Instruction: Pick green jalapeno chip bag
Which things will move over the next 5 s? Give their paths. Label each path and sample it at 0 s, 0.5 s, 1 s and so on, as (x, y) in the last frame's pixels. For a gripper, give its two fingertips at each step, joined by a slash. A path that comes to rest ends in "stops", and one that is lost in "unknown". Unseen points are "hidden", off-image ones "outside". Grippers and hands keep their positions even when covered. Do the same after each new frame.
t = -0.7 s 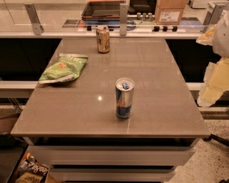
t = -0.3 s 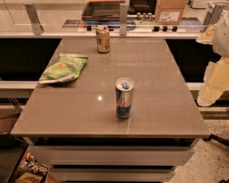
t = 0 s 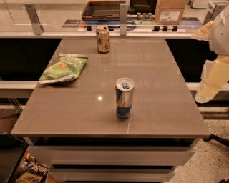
robot gripper: (191, 37)/(199, 102) (169, 24)/(186, 90) (150, 20)/(173, 82) (132, 20)/(161, 77) (114, 19)/(149, 71) (96, 28)/(131, 74) (77, 36)/(114, 76) (61, 42)/(100, 78) (49, 46)/(92, 78) (40, 49)/(86, 76) (37, 51)/(84, 74)

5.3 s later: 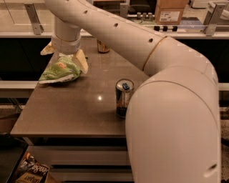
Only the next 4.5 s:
green jalapeno chip bag: (64, 69) (64, 69) (64, 69) (67, 69) (66, 68) (66, 68) (67, 63) (70, 54) (74, 44) (79, 38)
robot gripper: (41, 54)/(86, 73) (48, 59)/(89, 75) (53, 64)/(90, 76) (61, 66)/(86, 75) (64, 67)/(75, 71) (65, 67)/(73, 70) (66, 61)/(75, 65) (69, 52)/(78, 55) (73, 40)/(83, 45) (80, 33)/(90, 39)

